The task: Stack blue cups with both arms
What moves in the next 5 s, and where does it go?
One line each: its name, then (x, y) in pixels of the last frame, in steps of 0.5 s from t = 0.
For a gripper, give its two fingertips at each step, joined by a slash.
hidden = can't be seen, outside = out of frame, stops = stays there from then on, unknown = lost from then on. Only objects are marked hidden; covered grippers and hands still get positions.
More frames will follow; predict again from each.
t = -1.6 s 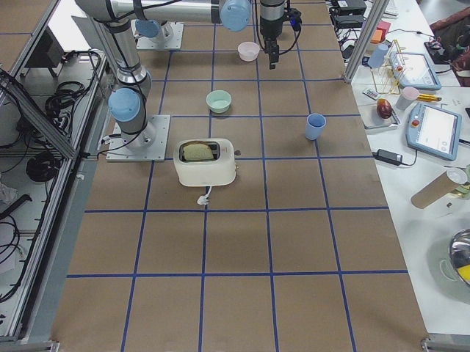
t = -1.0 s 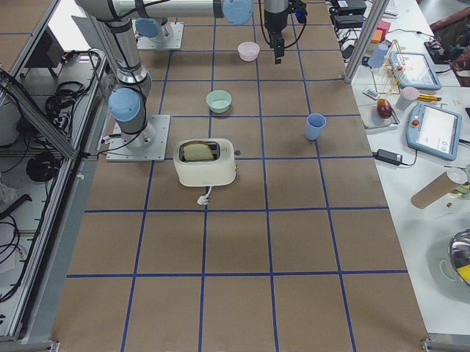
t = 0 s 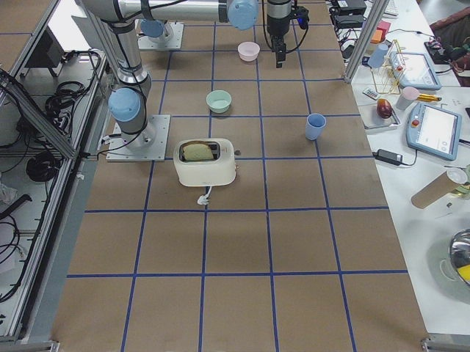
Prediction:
blue cup: (315, 126) (315, 126) (315, 126) (315, 126) (315, 126) (315, 126) (315, 126) (315, 126) (315, 126) (311, 112) (306, 95)
robot's left gripper: (274, 3)/(273, 13) (275, 16)/(274, 26) (273, 22)/(273, 28) (275, 23)/(275, 23) (276, 33)/(276, 33) (268, 55)/(268, 55) (258, 66)/(258, 66) (260, 64)/(259, 69) (269, 38)/(269, 47) (259, 2)/(261, 11) outside
robot's right gripper: (275, 53)/(279, 67) (275, 53)/(279, 68) (277, 55)/(281, 70) (302, 77)/(305, 93) (318, 110)/(321, 126) (320, 117)/(322, 134) (315, 123)/(318, 139) (315, 128)/(316, 139) (316, 131)/(316, 134) (317, 128)/(318, 129) (308, 98)/(309, 99)

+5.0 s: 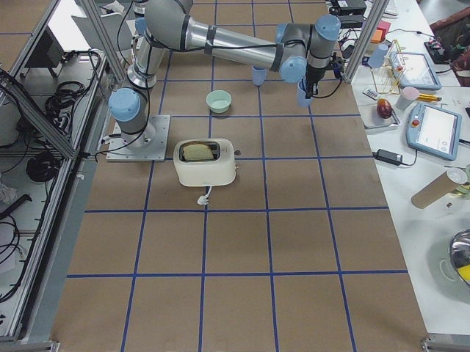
blue cup: (305, 94) (285, 72) (266, 52) (265, 54) (264, 55) (263, 57) (262, 59) (261, 61) stops
robot's right gripper: (307, 97)/(308, 98) (284, 67)/(284, 68) (266, 53)/(266, 54) (264, 56)/(264, 56) (263, 58)/(263, 59) (263, 59)/(263, 59) (263, 61)/(263, 62) (261, 63)/(261, 66) (271, 55)/(272, 65) (276, 53)/(280, 67) (268, 51)/(272, 66)

